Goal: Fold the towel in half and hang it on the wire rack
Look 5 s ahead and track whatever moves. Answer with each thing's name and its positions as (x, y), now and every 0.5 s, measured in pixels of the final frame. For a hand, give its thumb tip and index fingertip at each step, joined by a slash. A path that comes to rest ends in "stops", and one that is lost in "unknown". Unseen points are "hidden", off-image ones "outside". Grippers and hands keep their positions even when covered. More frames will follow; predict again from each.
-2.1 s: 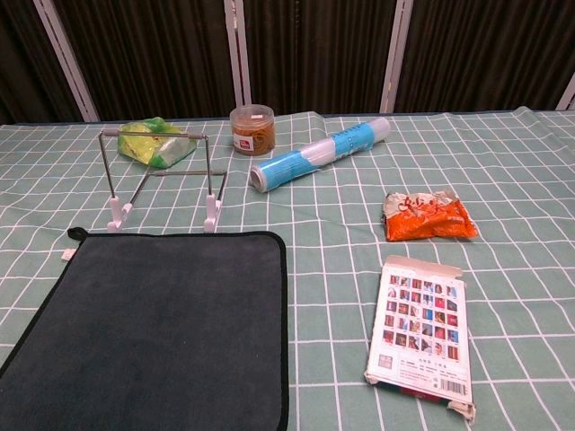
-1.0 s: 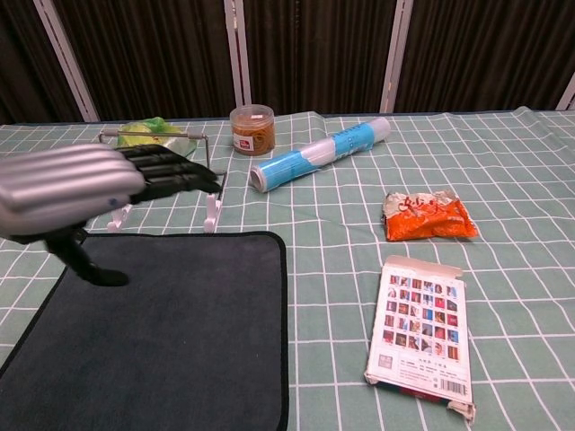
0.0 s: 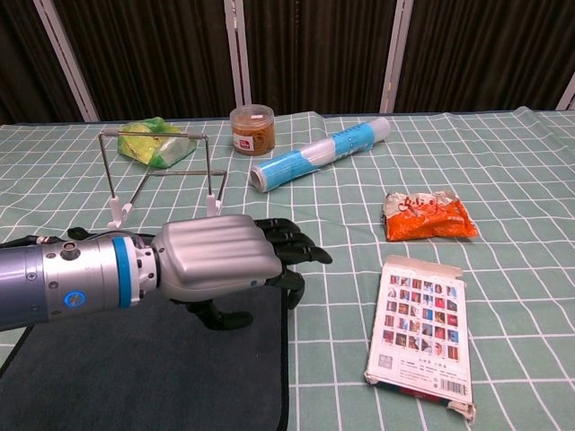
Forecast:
grey and blue towel: (158, 336) (158, 336) (157, 336) (155, 336) (155, 336) (153, 335) (141, 334) (124, 332) (107, 332) (95, 332) (89, 332)
five-fingered robot hand: (251, 318)/(290, 306) (260, 325)/(298, 313) (258, 325)/(285, 318) (254, 324)/(273, 319) (261, 317)/(273, 319) (260, 312)/(267, 317) (227, 300)/(235, 305) (164, 295)/(172, 299) (103, 299)/(112, 301) (63, 304)/(72, 305) (42, 303)/(50, 304)

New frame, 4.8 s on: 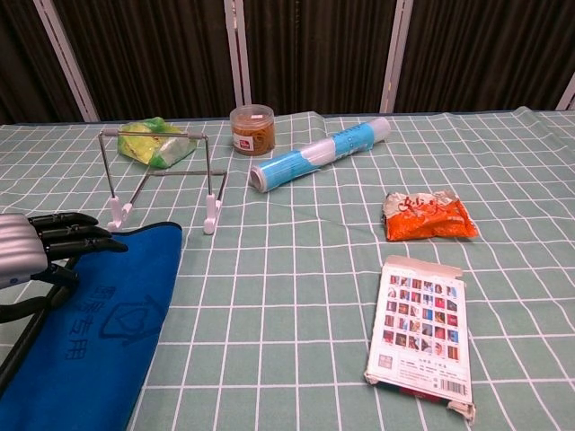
five-fingered robot hand: (47, 304)/(55, 304) (36, 304)/(44, 305) (23, 304)/(48, 295) (15, 278)/(100, 225) (74, 257)/(139, 175) (132, 246)/(168, 205) (126, 246)/(150, 220) (124, 251)/(141, 230) (123, 251)/(134, 233) (120, 253)/(125, 234) (115, 251)/(122, 233)

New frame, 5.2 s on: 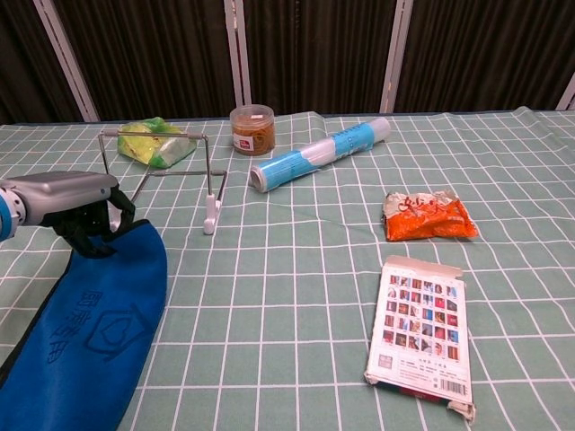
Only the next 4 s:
grey and blue towel: (86, 331) (98, 265) (99, 173) (141, 127) (150, 120) (151, 121) (154, 140) (158, 168) (156, 174)
five-fingered robot hand: (113, 251)/(121, 233) (66, 163)/(77, 145) (50, 77)/(60, 54) (101, 28)/(109, 7) (120, 20)/(129, 1) (129, 31)/(139, 8) (144, 67)/(156, 42) (168, 113)/(187, 85) (178, 121)/(198, 67)

